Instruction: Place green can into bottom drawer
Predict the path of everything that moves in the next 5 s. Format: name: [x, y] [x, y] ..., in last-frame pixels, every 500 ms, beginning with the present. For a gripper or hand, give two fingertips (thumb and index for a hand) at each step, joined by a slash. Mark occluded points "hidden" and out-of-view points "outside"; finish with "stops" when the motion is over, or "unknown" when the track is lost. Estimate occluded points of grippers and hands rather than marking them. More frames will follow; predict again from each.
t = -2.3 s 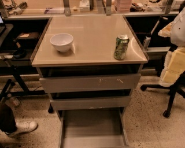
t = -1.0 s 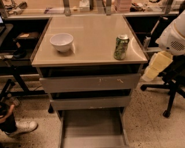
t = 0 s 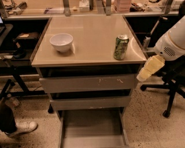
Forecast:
robot gripper: [139, 79]/[153, 49] [128, 71]/[146, 47] [123, 63]/[142, 43] [121, 56]/[139, 38] [119, 51]/[136, 34] [115, 50]/[132, 33] [111, 49]/[127, 32] [108, 47]/[122, 32] [111, 45]/[121, 34] [112, 44]/[120, 35] [112, 44]/[121, 35]
human hand: outside [9, 95]/[4, 98] [9, 91]/[5, 95] [9, 87]/[5, 92] [8, 85]/[4, 90] [3, 79]/[1, 85] [1, 80]/[0, 86] [1, 82]/[0, 88] outside outside outside

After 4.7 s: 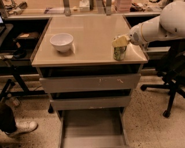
green soda can: [120, 47] [123, 50] [130, 58] [133, 67] [136, 77] [137, 91] [135, 113] [131, 117] [120, 126] [112, 134] [110, 135]
robot gripper: [112, 44]/[120, 35] [114, 47]/[123, 38] [121, 54]/[130, 45] [124, 63]/[133, 54] [126, 72]/[135, 64] [127, 86]/[136, 77] [126, 107]/[134, 100] [122, 110]/[130, 103] [112, 119]/[120, 114] [105, 125]/[112, 121] [103, 126]/[111, 123]

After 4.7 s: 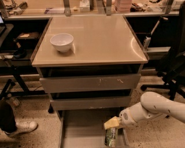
green soda can: [112, 134] [109, 135] [107, 135] [104, 135] [101, 135] [98, 136] [96, 137] [95, 137] [92, 135] [92, 135] [91, 133]
robot gripper: [104, 126]/[112, 122] [103, 126]/[110, 124] [101, 126]/[107, 126] [99, 126]/[105, 128] [97, 126]/[102, 130] [95, 127]/[100, 132] [94, 128]/[99, 133] [93, 128]/[97, 134] [92, 126]/[96, 134] stops
human hand: outside [5, 99]/[1, 97] outside outside outside outside outside outside outside outside [1, 93]/[3, 98]

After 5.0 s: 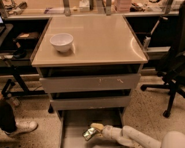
green soda can: [91, 133] [91, 131] [91, 129] [92, 129] [93, 129] [93, 132] [93, 132] [93, 132] [93, 133] [87, 117] [85, 113]
robot gripper: [91, 125]/[95, 134] [91, 123]/[95, 132] [91, 122]/[95, 131] [93, 122]/[96, 131] [94, 123]/[96, 132] [94, 125]/[96, 134] [94, 125]/[97, 135] [94, 125]/[97, 135] [94, 125]/[97, 135] [94, 121]/[97, 134] [94, 120]/[97, 135]
human hand: [1, 93]/[3, 98] [5, 92]/[8, 96] [9, 94]/[12, 98] [13, 97]/[15, 100] [13, 97]/[15, 101] [14, 100]/[15, 104] [10, 102]/[8, 106] [5, 106]/[1, 107] [5, 108]/[1, 110] outside outside

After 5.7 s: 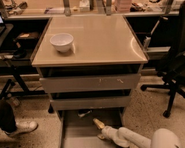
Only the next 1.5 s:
robot gripper: [94, 119]/[98, 136] [94, 119]/[98, 136] [96, 116]/[102, 134] [99, 113]/[105, 132]

